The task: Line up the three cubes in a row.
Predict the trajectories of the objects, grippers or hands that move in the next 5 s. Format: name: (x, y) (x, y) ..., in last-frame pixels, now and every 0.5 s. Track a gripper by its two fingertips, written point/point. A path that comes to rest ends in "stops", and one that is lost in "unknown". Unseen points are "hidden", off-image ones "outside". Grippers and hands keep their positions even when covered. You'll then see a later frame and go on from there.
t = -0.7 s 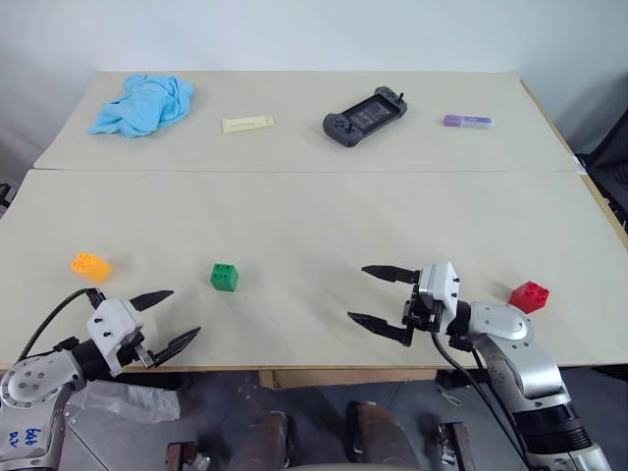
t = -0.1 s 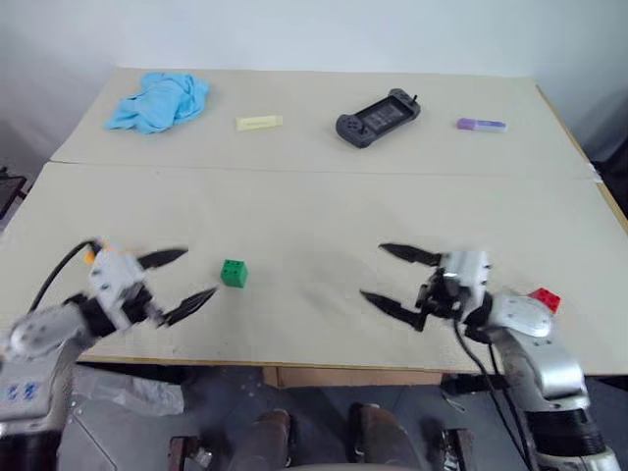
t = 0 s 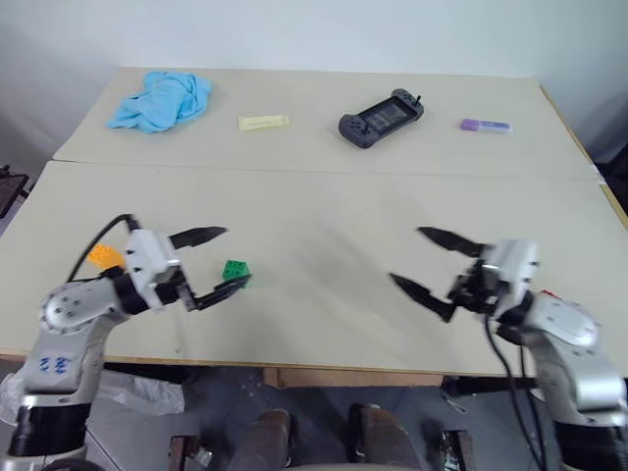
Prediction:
red cube: (545, 304) (539, 301) (540, 302) (523, 286) (506, 270) (441, 262) (387, 260) (373, 264) stops
orange cube: (105, 257) (103, 260) (106, 259) (103, 261) (101, 263) (101, 262) (97, 264) stops
left gripper: (228, 230)/(252, 275) (275, 243)/(293, 289) (315, 255)/(326, 303) (315, 258)/(326, 306) (315, 261)/(326, 309) (299, 263)/(310, 311) (266, 265)/(276, 314) (246, 262)/(259, 310) (162, 288)/(191, 325) (155, 295)/(194, 319) (217, 276)/(256, 293)
right gripper: (416, 229)/(388, 273) (522, 241)/(479, 262) (601, 253)/(547, 252) (560, 258)/(520, 264) (518, 264)/(493, 276) (449, 265)/(435, 278) (394, 254)/(391, 275) (384, 246)/(385, 279) (379, 238)/(380, 288) (373, 241)/(370, 298) (371, 246)/(365, 303)

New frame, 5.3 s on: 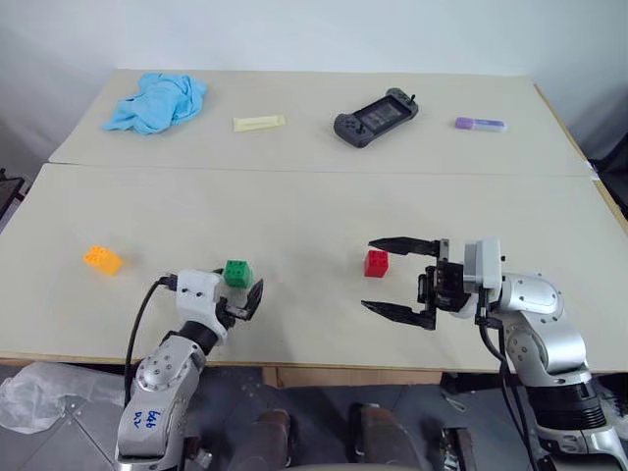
green cube: (237, 274) (232, 257) (267, 250) (317, 262) (316, 258) (302, 259) (316, 259) (312, 259) stops
orange cube: (103, 260) (105, 258) (107, 256) (108, 255) (106, 256) (87, 268) (106, 256) (99, 259) (104, 260) (161, 236) (235, 251)
left gripper: (225, 270)/(263, 279) (221, 256)/(243, 269) (258, 243)/(270, 263) (312, 253)/(315, 274) (313, 242)/(317, 279) (219, 223)/(239, 265) (43, 320)/(95, 311) (49, 281)/(99, 274) (92, 254)/(139, 259) (159, 227)/(185, 242) (243, 242)/(249, 262)
right gripper: (368, 243)/(360, 301) (398, 254)/(388, 309) (422, 267)/(408, 319) (436, 265)/(412, 313) (420, 277)/(400, 327) (384, 257)/(371, 311) (335, 257)/(329, 315) (331, 254)/(322, 310) (339, 245)/(325, 300) (358, 235)/(340, 288) (383, 244)/(365, 296)

